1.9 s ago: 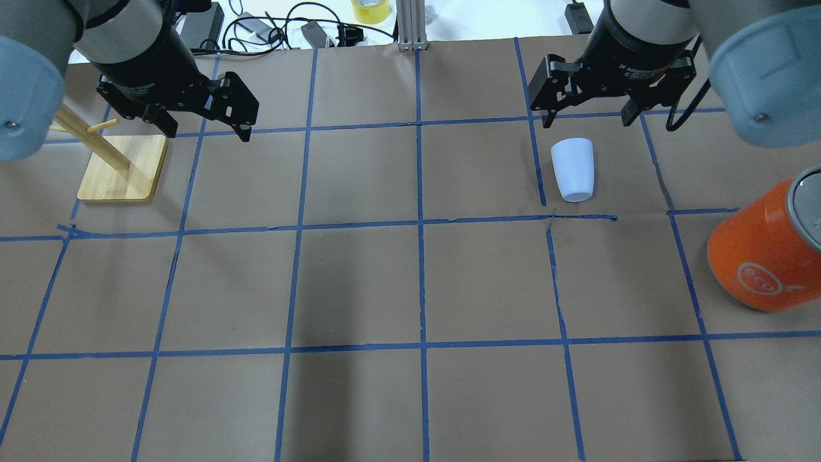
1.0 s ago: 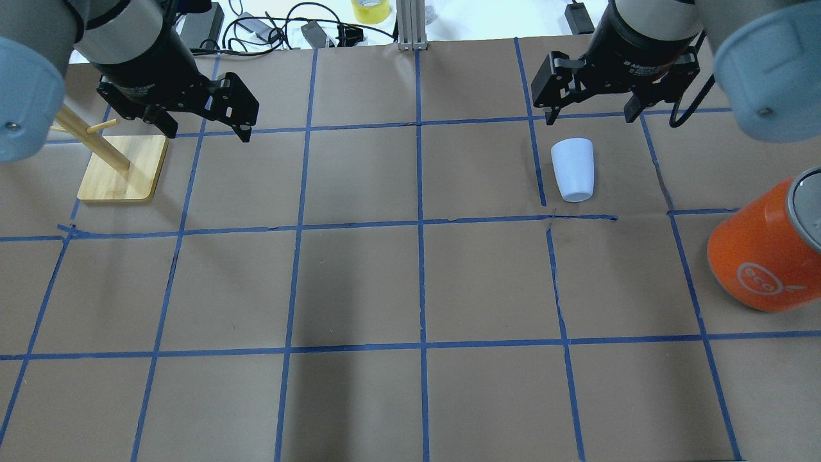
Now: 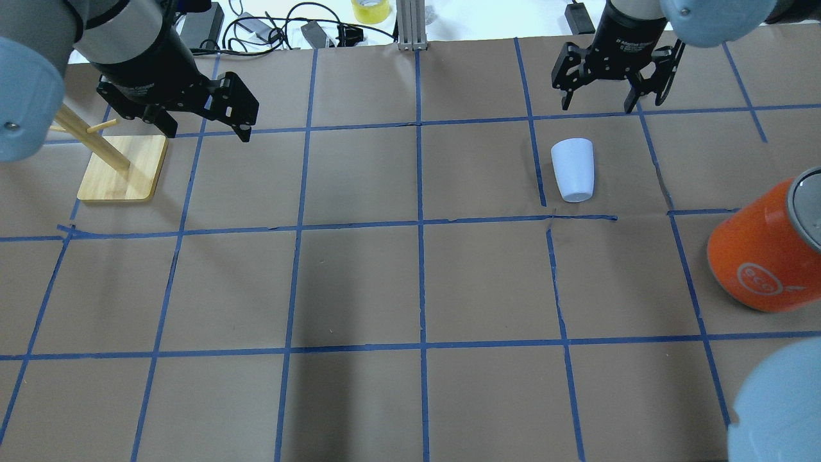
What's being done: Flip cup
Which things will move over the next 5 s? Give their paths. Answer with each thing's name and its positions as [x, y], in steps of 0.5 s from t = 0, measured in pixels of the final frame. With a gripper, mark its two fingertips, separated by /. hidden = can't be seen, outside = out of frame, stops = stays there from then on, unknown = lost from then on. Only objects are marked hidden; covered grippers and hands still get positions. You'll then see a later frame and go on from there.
pale blue cup: [573, 169] [573, 169] [573, 169] [573, 169] [559, 162] [511, 158] [446, 162] [408, 174] [390, 192] stops
robot's right gripper: [569, 102]/[627, 105] [559, 140]/[609, 141] [554, 157]/[600, 158] [552, 168]/[594, 168] [550, 163]/[588, 162] [497, 160]/[530, 145] [436, 175]/[456, 145] [400, 195]/[407, 160] [392, 211]/[393, 174] [397, 215]/[397, 180] [396, 213]/[396, 171]

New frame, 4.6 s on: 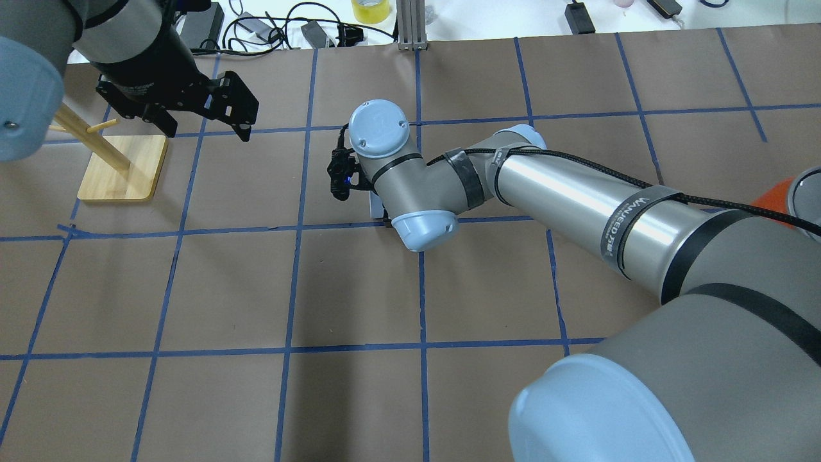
robot's left gripper: [177, 132]/[245, 135] [177, 132]/[245, 135] [176, 136]/[243, 139] [188, 133]/[251, 130] [260, 150]/[309, 138] [321, 168]/[357, 145] [340, 181]/[371, 159] [352, 187]/[381, 164] [366, 194]/[393, 168] [372, 193]/[399, 168] [382, 186]/[398, 169]
robot's right gripper: [397, 215]/[397, 180] [395, 212]/[396, 169] [410, 191]/[416, 140] [461, 188]/[483, 130] [519, 161]/[561, 107] [582, 150]/[650, 114] [558, 137]/[636, 132] [549, 122]/[626, 126] [539, 90]/[612, 94] [537, 75]/[611, 79] [536, 71]/[610, 75]

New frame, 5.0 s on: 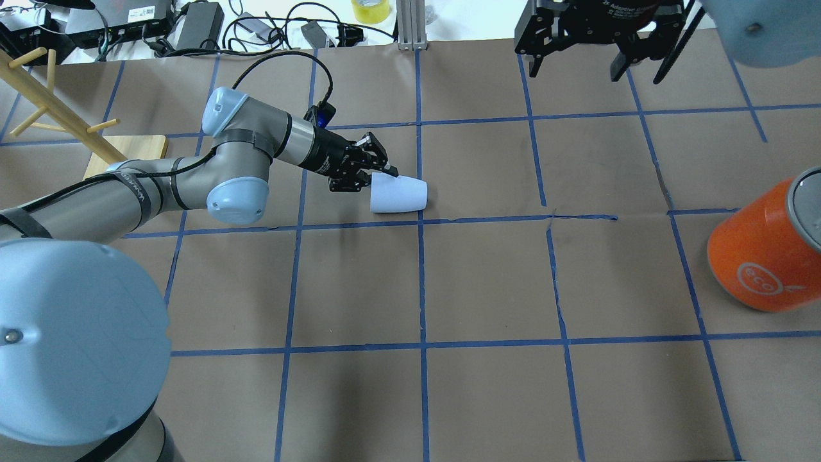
pale blue cup: [398, 194] [389, 185] [370, 164] [333, 150] [276, 143] [234, 133] [235, 133] [238, 140] stops
robot's left gripper: [381, 187]/[399, 168] [389, 172]/[392, 168] [381, 138]/[384, 134] [344, 134]/[347, 132] [286, 134]/[290, 133] [246, 126]/[250, 127] [247, 124]/[251, 125] [252, 135]/[256, 136] [248, 139]/[262, 141] [226, 129]/[269, 135] [206, 120]/[258, 121]
robot's right gripper: [536, 70]/[610, 74] [535, 81]/[610, 85] [537, 83]/[612, 86] [540, 97]/[616, 97] stops

